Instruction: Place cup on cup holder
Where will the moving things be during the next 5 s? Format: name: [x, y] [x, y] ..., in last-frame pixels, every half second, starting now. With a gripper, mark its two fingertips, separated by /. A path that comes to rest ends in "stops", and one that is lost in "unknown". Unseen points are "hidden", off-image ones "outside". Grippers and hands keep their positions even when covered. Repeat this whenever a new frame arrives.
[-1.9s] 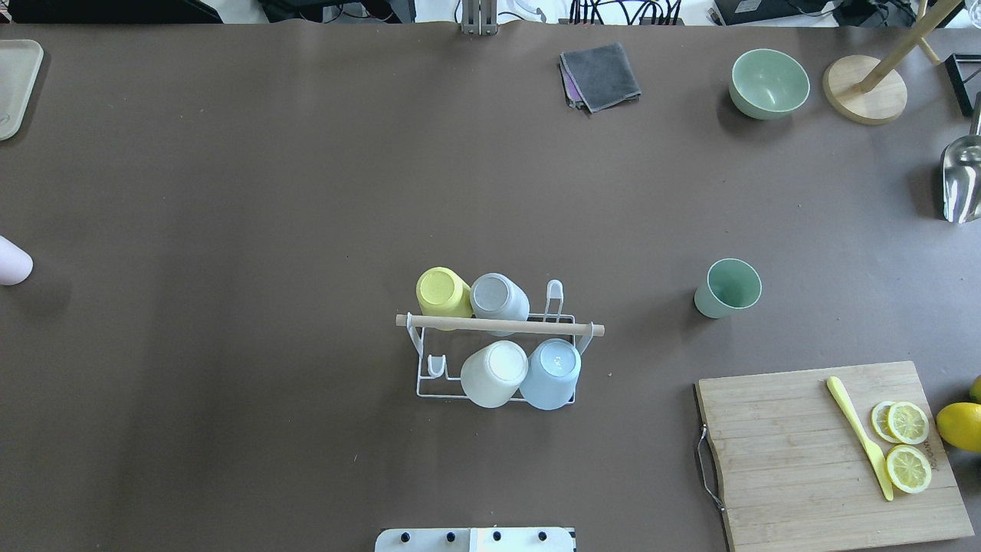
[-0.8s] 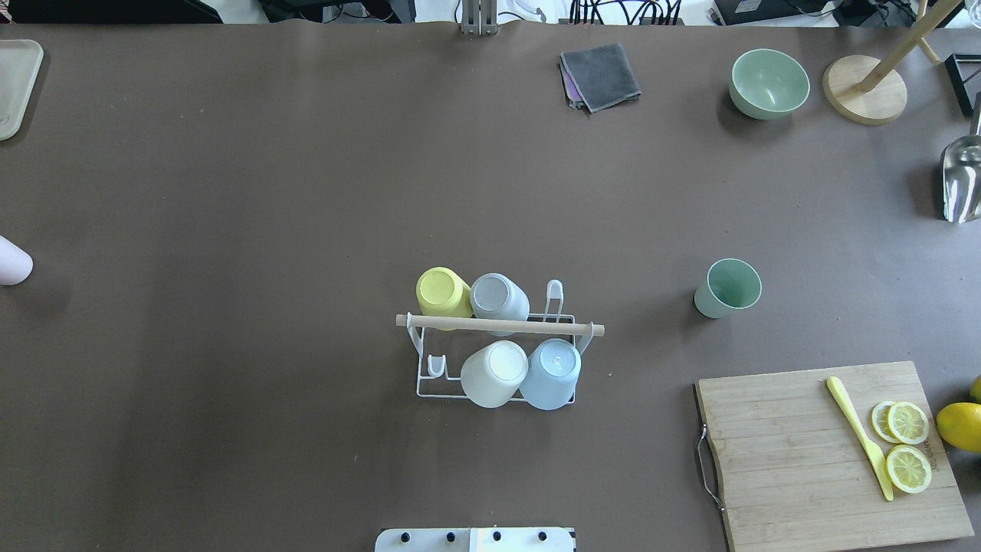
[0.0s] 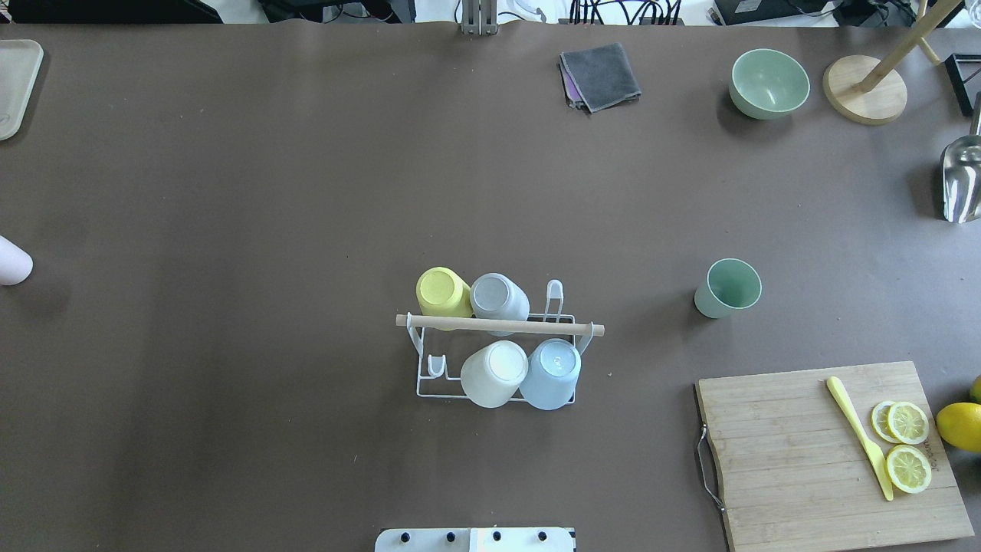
robot's left gripper: outside outside outside outside outside outside outside outside [18, 211]/[13, 263] [27, 222]/[18, 272] [34, 230]/[22, 280]
robot's right gripper: outside outside outside outside outside [938, 196]/outside [860, 204]/[915, 182] [824, 212]/[874, 183] [796, 206]/[845, 175] [755, 210]/[807, 181] [722, 226]/[773, 199]

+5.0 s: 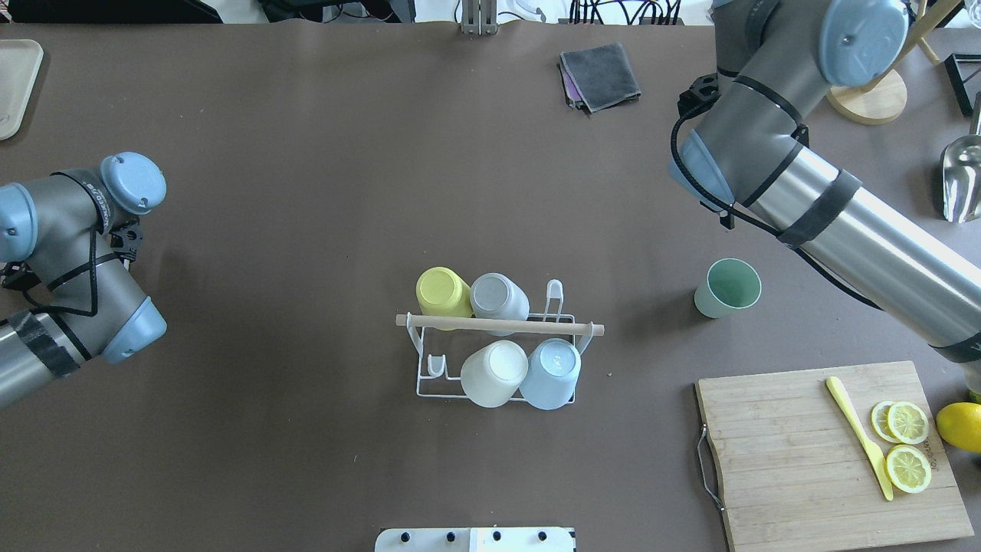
pale pink cup: hidden hidden hidden hidden hidden hidden hidden hidden [2, 199] [3, 172] [12, 133]
robot's left gripper: [34, 231]/[22, 280] [30, 238]/[17, 288] [23, 233]/[10, 282] [17, 237]/[4, 286] [6, 240]/outside [0, 240]/outside outside [2, 229]/outside outside outside/[0, 200] [12, 123]/[21, 167]
robot's right gripper: [719, 226]/[770, 198] [702, 234]/[752, 208] [701, 252]/[748, 224] [709, 262]/[748, 230] [706, 276]/[745, 245] [696, 282]/[737, 255] [702, 289]/[745, 263] [704, 296]/[750, 272] [704, 300]/[750, 276] [703, 305]/[749, 281] [704, 311]/[749, 287]

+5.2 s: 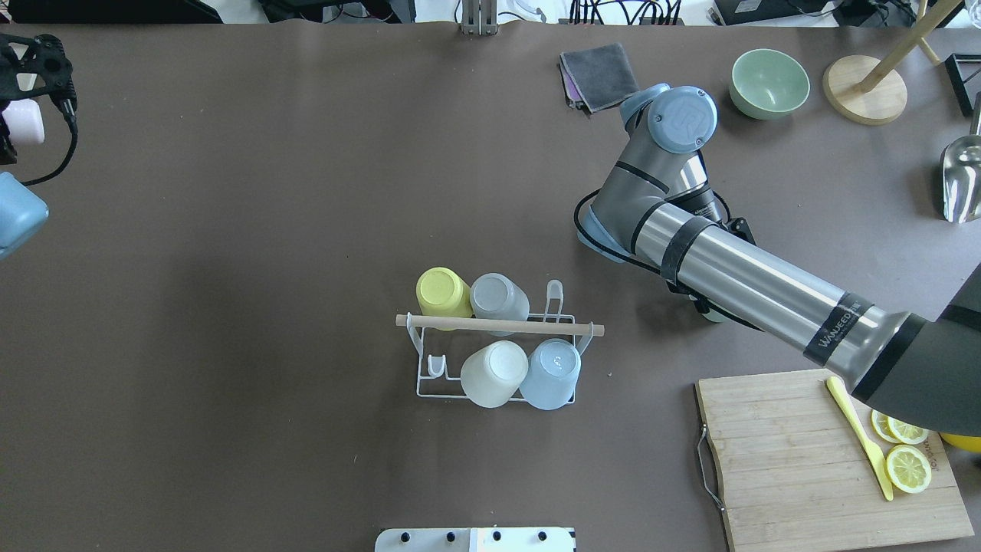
pale pink cup: [17, 121] [15, 97] [37, 89] [87, 90] [155, 100] [178, 162] [203, 229] [291, 300] [356, 336] [395, 350] [428, 364]
mint green cup: [728, 288] [727, 285] hidden hidden [708, 216] [663, 173] [637, 147] [646, 136] [634, 156] [606, 193] [582, 227]
robot's left gripper: [17, 113]/[28, 157] [15, 87]/[30, 137] [42, 85]/[60, 134] [98, 81]/[112, 130] [182, 87]/[192, 137] [212, 127]/[223, 181] [251, 212]/[256, 271] [331, 279]/[331, 346] [417, 291]/[419, 356] [454, 308]/[457, 370] [456, 327]/[457, 386]
robot's right gripper: [707, 313]/[749, 290] [717, 312]/[751, 292] [716, 296]/[746, 273] [708, 265]/[736, 239] [684, 235]/[713, 207] [654, 195]/[679, 170] [619, 161]/[642, 137] [638, 158]/[657, 129] [616, 151]/[632, 118] [568, 201]/[581, 161] [568, 251]/[576, 207]

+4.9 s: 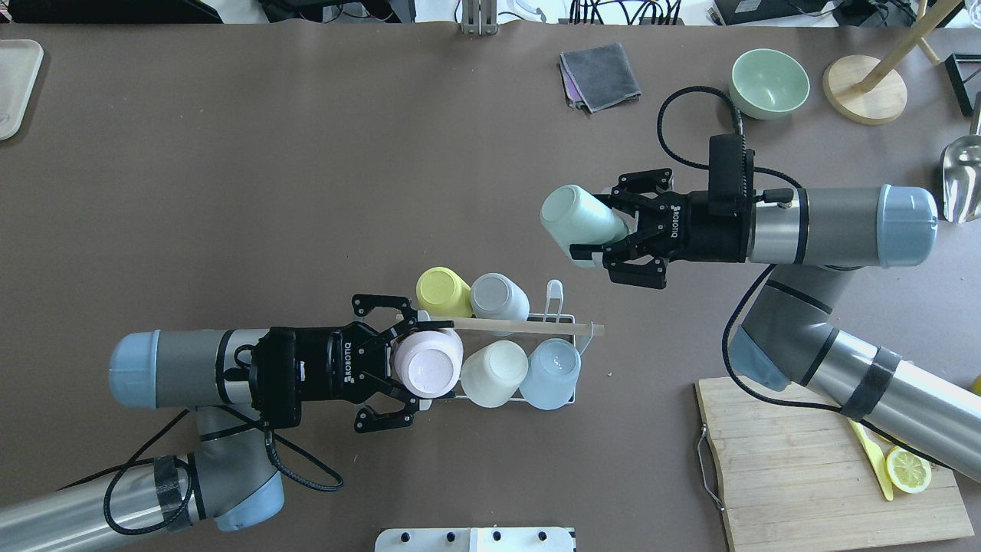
pale pink cup: [428, 362] [429, 375] [434, 386] [437, 386] [438, 384] [438, 379] [440, 376] stops
mint green cup: [584, 224] [575, 239] [568, 249] [556, 250] [554, 263] [556, 270] [558, 274] [569, 277] [557, 295] stops
robot's left gripper: [457, 325]/[458, 385] [458, 341]/[458, 399] [464, 354]/[464, 412] [466, 353]/[466, 411] [467, 352]/[467, 409] [467, 346]/[468, 403] [467, 342]/[469, 397] [469, 341]/[471, 396] [466, 337]/[469, 401] stops
robot's right gripper: [567, 245]/[575, 202] [558, 264]/[567, 220] [551, 271]/[561, 227] [540, 273]/[550, 229] [538, 285]/[548, 242] [541, 294]/[550, 250] [546, 299]/[554, 255] [550, 299]/[559, 255] [557, 307]/[569, 247] [579, 294]/[589, 234] [681, 249]/[687, 198]

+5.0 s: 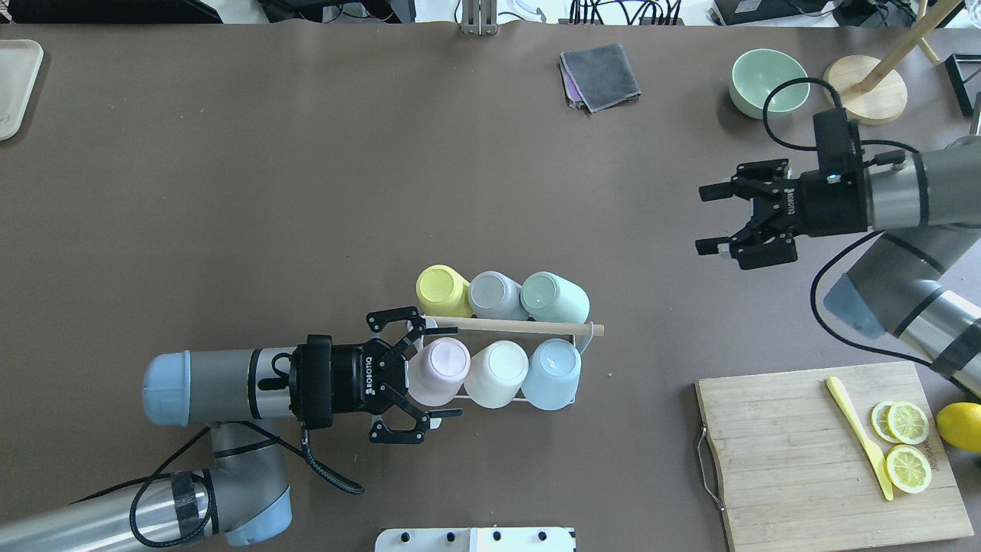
robot's left gripper: [462, 332]/[465, 405] [466, 306]/[471, 380] [456, 230]/[469, 300] [392, 179]/[412, 240] [302, 163]/[329, 219] [253, 162]/[294, 209] [117, 140]/[169, 174] outside outside outside outside
robot's right gripper: [694, 244]/[699, 195] [839, 175]/[854, 149] [933, 151]/[966, 154] outside outside outside outside outside outside stops

